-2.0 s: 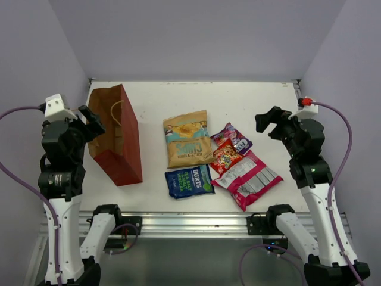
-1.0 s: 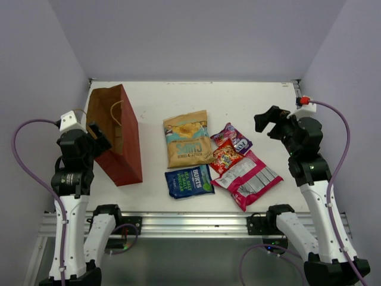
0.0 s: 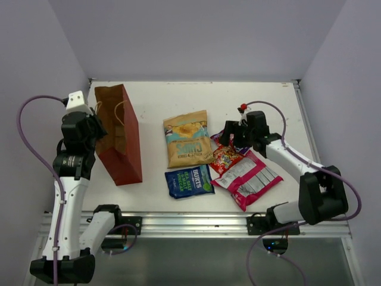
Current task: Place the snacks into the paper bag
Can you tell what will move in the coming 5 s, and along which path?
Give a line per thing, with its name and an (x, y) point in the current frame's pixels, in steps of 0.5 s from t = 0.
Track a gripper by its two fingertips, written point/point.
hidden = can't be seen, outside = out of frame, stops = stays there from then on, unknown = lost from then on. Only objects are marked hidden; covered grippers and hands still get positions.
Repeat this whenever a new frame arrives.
red paper bag: (119, 135) (119, 135) (119, 135) (120, 135) (123, 133) (125, 133) (127, 134) (125, 137) (128, 139) (123, 134) (119, 135)
tan chips bag: (188, 139) (188, 139) (188, 139) (188, 139) (184, 134) (175, 71) (134, 55) (116, 92) (107, 110) (116, 134) (114, 138)
robot's left gripper: (96, 122)/(100, 120) (95, 126)/(96, 126) (94, 126)/(94, 126) (99, 124)/(99, 124) (103, 122)/(103, 122) (106, 121)/(106, 121) (106, 121)/(106, 121) (107, 122)/(107, 122) (107, 123)/(107, 123) (102, 126)/(102, 126) (93, 129)/(93, 129)
robot's right gripper: (220, 141)/(235, 142) (215, 141)/(230, 141) (209, 143)/(222, 142) (200, 148)/(211, 147) (198, 138)/(198, 138) (180, 85)/(180, 85) (145, 69)/(145, 69) (124, 109)/(124, 109) (115, 133)/(127, 122) (151, 113)/(170, 97) (189, 173)/(203, 162)

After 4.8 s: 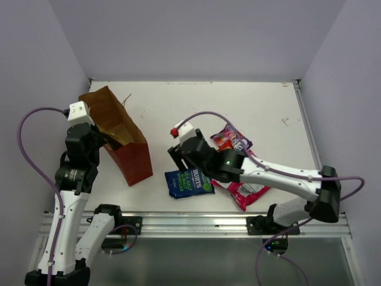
blue Burts crisps bag: (189, 182) (189, 182) (189, 182) (189, 182) (189, 182) (189, 182) (188, 182) (179, 138) (134, 112) (101, 108) (86, 110)
robot's right gripper: (178, 157)/(193, 146) (187, 167)/(201, 157) (189, 168)/(201, 158) (191, 165)/(204, 153) (193, 181)/(205, 169) (194, 186)/(206, 175) (198, 180)/(199, 180) (198, 137)/(199, 136) (155, 111)/(156, 111) (119, 87)/(121, 87) (105, 112)/(106, 112)

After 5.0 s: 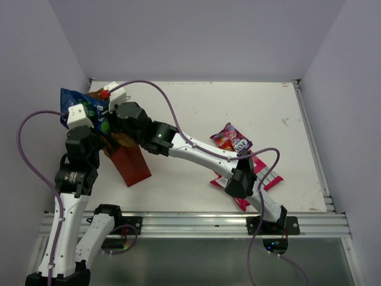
blue Burts crisps bag: (86, 111) (101, 110) (115, 125) (123, 132) stops
purple candy bag: (232, 139) (232, 139) (232, 139) (232, 139) (232, 139) (232, 139) (232, 141) (230, 140) (207, 113) (162, 91) (127, 115)
small red snack bag: (224, 159) (224, 159) (224, 159) (224, 159) (224, 159) (224, 159) (223, 159) (220, 160) (215, 162) stops
robot's right gripper: (106, 115)/(107, 114) (121, 119)/(121, 118) (124, 128)/(141, 115) (139, 94)/(163, 80) (184, 123)/(205, 113) (211, 126)/(230, 120) (221, 133)/(238, 127) (227, 136)/(227, 136) (218, 119)/(218, 119) (164, 80)/(164, 80) (118, 113)/(118, 112)

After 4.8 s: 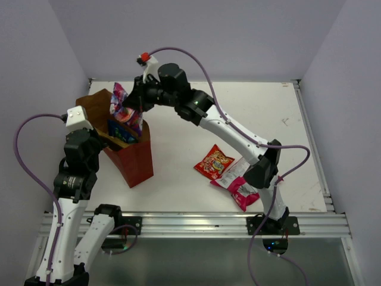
purple candy bag: (126, 110) (127, 121) (128, 132) (129, 138) stops
small red snack bag: (214, 163) (214, 163) (214, 163) (214, 163) (214, 163) (214, 163) (214, 163) (214, 159) (187, 131) (142, 108) (112, 127)
robot's right gripper: (125, 102)/(125, 102) (114, 114)/(115, 113) (108, 132)/(120, 126) (136, 103)/(148, 87) (177, 140)/(196, 127) (204, 152)/(222, 142) (204, 162)/(221, 153) (214, 157)/(214, 157) (202, 103)/(202, 103) (137, 103)/(138, 102) (112, 119)/(113, 119)

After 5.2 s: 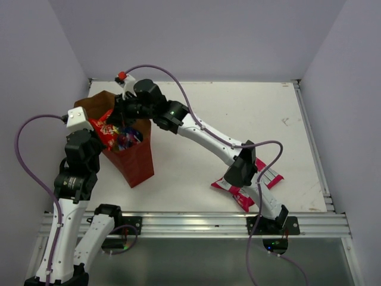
small red snack bag: (106, 129) (109, 135) (113, 136) (113, 136) (114, 136) (114, 136) (114, 136) (113, 136) (113, 137) (113, 137) (114, 140)
large pink snack bag: (248, 181) (248, 181) (248, 181) (248, 181) (248, 181) (247, 181) (232, 169) (176, 109) (129, 79) (106, 90) (108, 116)
robot's right gripper: (107, 122)/(108, 122) (102, 129)/(117, 119) (163, 102)/(187, 89) (209, 170)/(229, 161) (223, 185)/(245, 179) (225, 187)/(238, 184) (225, 165)/(225, 165) (178, 102)/(179, 102) (127, 78)/(127, 78) (100, 71)/(100, 71) (104, 106)/(104, 106)

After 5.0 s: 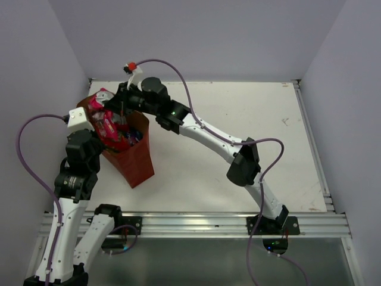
red paper bag: (120, 138) (120, 138) (120, 138) (119, 138) (119, 138) (119, 138) (119, 138) (120, 137) (126, 133) (150, 125) (175, 126)
tan chips bag: (112, 147) (111, 148) (111, 148) (108, 151) (106, 152) (105, 153) (106, 153) (108, 151) (115, 144) (135, 133) (158, 133)
blue Burts crisps bag: (124, 131) (124, 131) (126, 131) (126, 131) (126, 131) (126, 131) (126, 131) (127, 129) (138, 126) hidden hidden
purple candy bag: (129, 138) (129, 138) (129, 138) (128, 139) (128, 140) (128, 140) (128, 140) (129, 137) (137, 133) hidden hidden
small red snack bag: (114, 141) (114, 142) (114, 142) (112, 144) (112, 145) (111, 145) (112, 145) (113, 142) (121, 135) (145, 127) (171, 128)
large pink snack bag: (108, 116) (111, 118) (109, 118) (105, 121) (103, 122) (103, 123) (103, 123) (104, 120) (117, 113) (145, 103) (171, 104)
robot's left gripper: (94, 133)/(94, 133) (94, 134)/(94, 134) (94, 134)/(94, 134) (88, 137)/(96, 134) (77, 140)/(92, 132) (80, 148)/(95, 141) (91, 153)/(98, 149) (93, 149)/(97, 147) (101, 138)/(101, 138) (129, 126)/(129, 126) (156, 127)/(156, 127)
robot's right gripper: (104, 106)/(104, 106) (107, 120)/(119, 112) (125, 91)/(140, 73) (136, 128)/(149, 113) (135, 125)/(148, 110) (130, 129)/(142, 115) (129, 126)/(139, 116) (132, 128)/(137, 121) (139, 123)/(139, 123) (169, 116)/(169, 115) (195, 120)/(195, 120)

